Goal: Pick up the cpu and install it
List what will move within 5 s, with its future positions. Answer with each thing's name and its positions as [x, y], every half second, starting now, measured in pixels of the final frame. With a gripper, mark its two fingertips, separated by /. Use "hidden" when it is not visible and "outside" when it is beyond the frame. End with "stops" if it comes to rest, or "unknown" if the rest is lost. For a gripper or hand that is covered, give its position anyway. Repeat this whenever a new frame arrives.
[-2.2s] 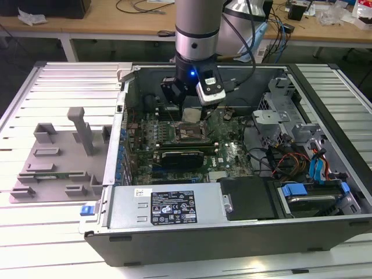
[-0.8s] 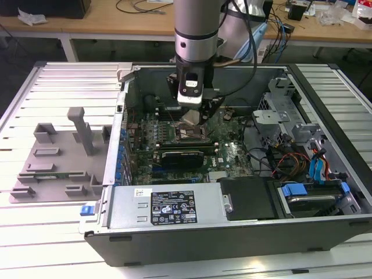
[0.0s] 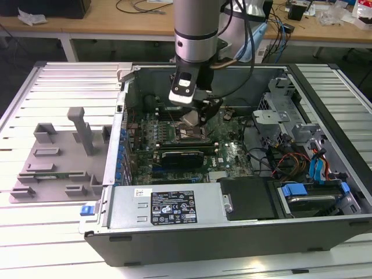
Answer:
gripper: [201, 125]/[188, 116] [200, 127]/[189, 116] [199, 128]/[190, 116] [198, 129]/[192, 117] [197, 130]/[192, 117] stops

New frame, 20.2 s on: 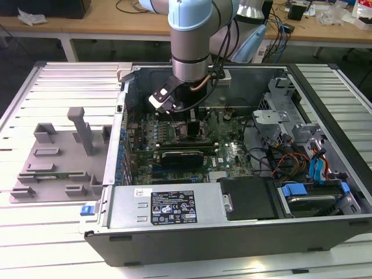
gripper: [192, 139]/[190, 126] [192, 139]/[190, 125] [192, 137]/[190, 123] [192, 136]/[190, 123] [191, 131]/[191, 129] [190, 130]/[190, 130] [189, 130]/[189, 130] [190, 130]/[190, 130] [190, 125]/[190, 124] [191, 120]/[190, 120] [191, 120]/[190, 120]

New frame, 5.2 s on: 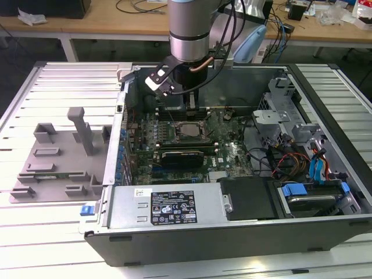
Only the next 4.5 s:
gripper: [191, 120]/[190, 120] [191, 120]/[191, 120] [191, 113]/[191, 113] [192, 107]/[192, 107] [192, 104]/[192, 104] [194, 104]/[194, 104] [201, 104]/[201, 104] [211, 104]/[211, 104] [220, 106]/[220, 106] [223, 106]/[223, 106]

